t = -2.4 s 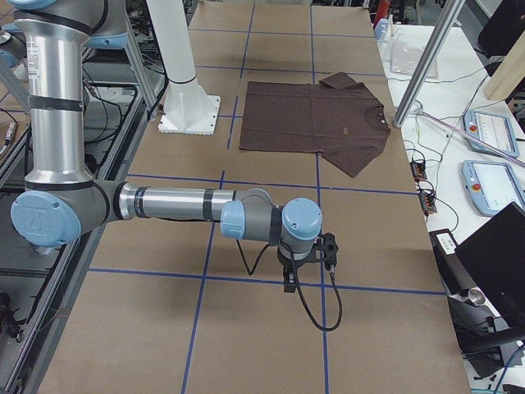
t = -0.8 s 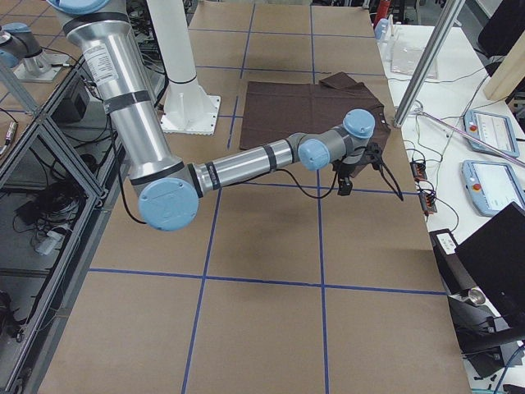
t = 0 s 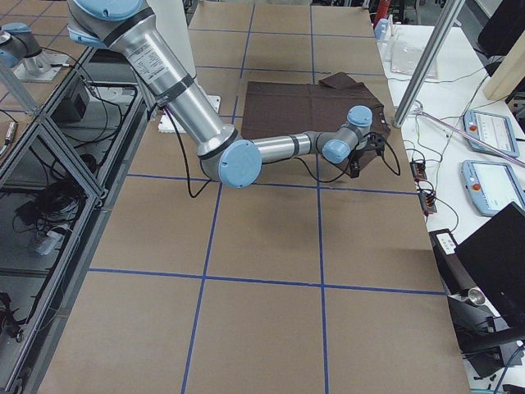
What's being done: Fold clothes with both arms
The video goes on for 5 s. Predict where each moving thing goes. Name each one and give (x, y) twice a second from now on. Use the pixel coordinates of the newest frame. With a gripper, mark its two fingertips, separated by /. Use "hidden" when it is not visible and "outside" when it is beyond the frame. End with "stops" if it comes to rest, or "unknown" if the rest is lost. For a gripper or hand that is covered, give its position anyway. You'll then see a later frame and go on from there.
robot's right gripper: (350, 159)/(353, 177) (349, 162)/(352, 178) (350, 163)/(353, 179) (350, 166)/(352, 181) (351, 172)/(351, 173) (352, 169)/(352, 169) (351, 167)/(353, 177) (351, 165)/(354, 181) (352, 171)/(353, 179) (353, 168)/(354, 173) (356, 160)/(356, 160)

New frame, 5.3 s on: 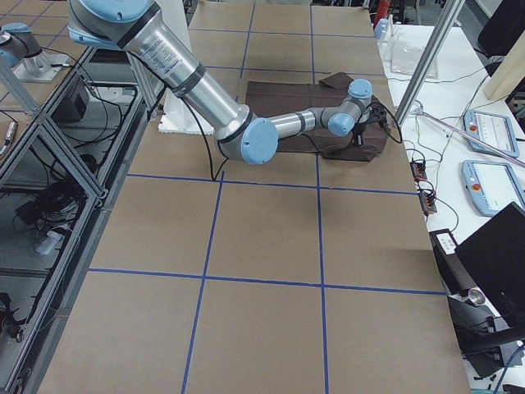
robot's left gripper: outside outside outside outside/(330, 6) (335, 33)/(335, 40) (340, 58)/(341, 67) (341, 66)/(343, 75) (342, 68)/(343, 76) (341, 69)/(342, 77) (341, 72)/(342, 77) (342, 74)/(342, 77)
robot's right gripper: (356, 143)/(356, 144) (350, 120)/(350, 120) (347, 116)/(347, 119) (344, 112)/(346, 126) (331, 109)/(330, 123) (321, 111)/(322, 126) stops

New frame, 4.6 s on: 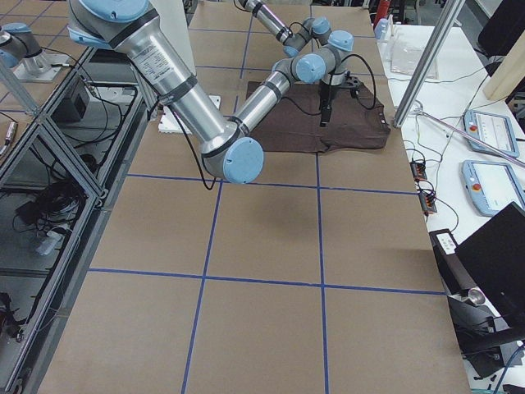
robot's left gripper: (341, 72)/(342, 77) (342, 75)/(342, 77) (345, 76)/(346, 76) (350, 88)/(350, 88) (346, 93)/(348, 95) (322, 81)/(325, 83) (299, 67)/(301, 70) (283, 63)/(284, 69) (279, 60)/(280, 67) stops
robot's right gripper: (321, 111)/(322, 126) (321, 111)/(322, 126) (321, 112)/(322, 127) (321, 114)/(322, 129) (321, 119)/(322, 134) (311, 116)/(311, 132) (284, 112)/(281, 128) (263, 121)/(259, 137) (248, 131)/(244, 146) (246, 140)/(241, 154) (245, 141)/(241, 155)

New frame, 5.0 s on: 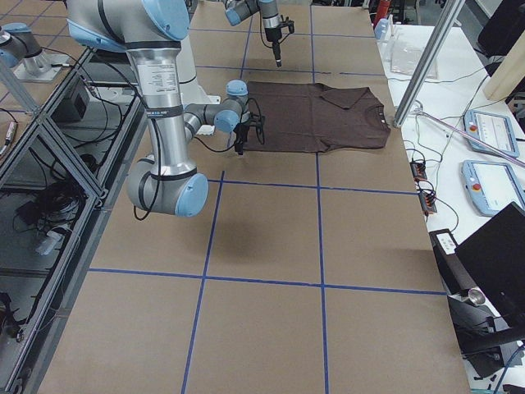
robot's left gripper: (279, 60)/(279, 67) (279, 60)/(279, 67) (279, 61)/(279, 68) (265, 70)/(268, 77) (254, 75)/(258, 84) (251, 77)/(255, 86) (246, 80)/(250, 89) stops
robot's right gripper: (245, 141)/(241, 155) (243, 146)/(242, 150) (244, 147)/(244, 147) (245, 139)/(245, 139) (247, 136)/(247, 136) stops

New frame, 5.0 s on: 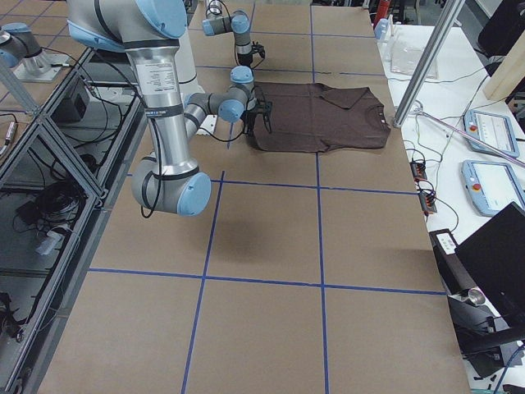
dark brown T-shirt: (314, 118) (314, 118) (314, 118) (311, 117) (308, 116) (304, 116) (299, 117) (300, 118) (305, 118) (310, 119) (313, 119)
robot's left gripper: (247, 80)/(250, 87) (248, 81)/(251, 86) (249, 84)/(250, 84) (249, 82)/(249, 82) (246, 73)/(246, 74) (227, 60)/(227, 60) (233, 56)/(233, 56) (268, 60)/(268, 60) (291, 64)/(292, 64) (314, 70)/(314, 70) (324, 71)/(324, 71)
robot's right gripper: (251, 136)/(251, 136) (251, 135)/(251, 135) (251, 135)/(251, 135) (249, 132)/(249, 133) (238, 124)/(238, 124) (222, 116)/(222, 116) (241, 122)/(241, 122) (276, 120)/(276, 120) (302, 128)/(301, 128) (326, 139)/(326, 139) (336, 135)/(336, 135)

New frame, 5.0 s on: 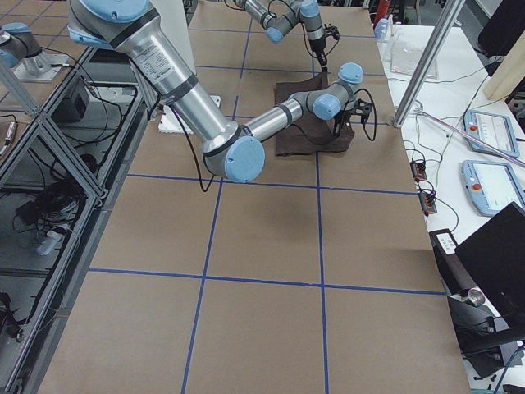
dark brown T-shirt: (313, 119) (314, 120) (314, 120) (314, 120) (314, 121) (314, 121) (314, 121) (314, 121) (312, 122) (308, 125) (304, 128)
robot's right gripper: (336, 135)/(336, 136) (342, 136)/(342, 136) (343, 136)/(343, 137) (342, 134)/(342, 135) (341, 129)/(339, 136) (320, 124)/(316, 140) (296, 137)/(292, 153) (290, 141)/(286, 156) (289, 145)/(286, 156) (287, 150)/(287, 151) (263, 151)/(263, 151)

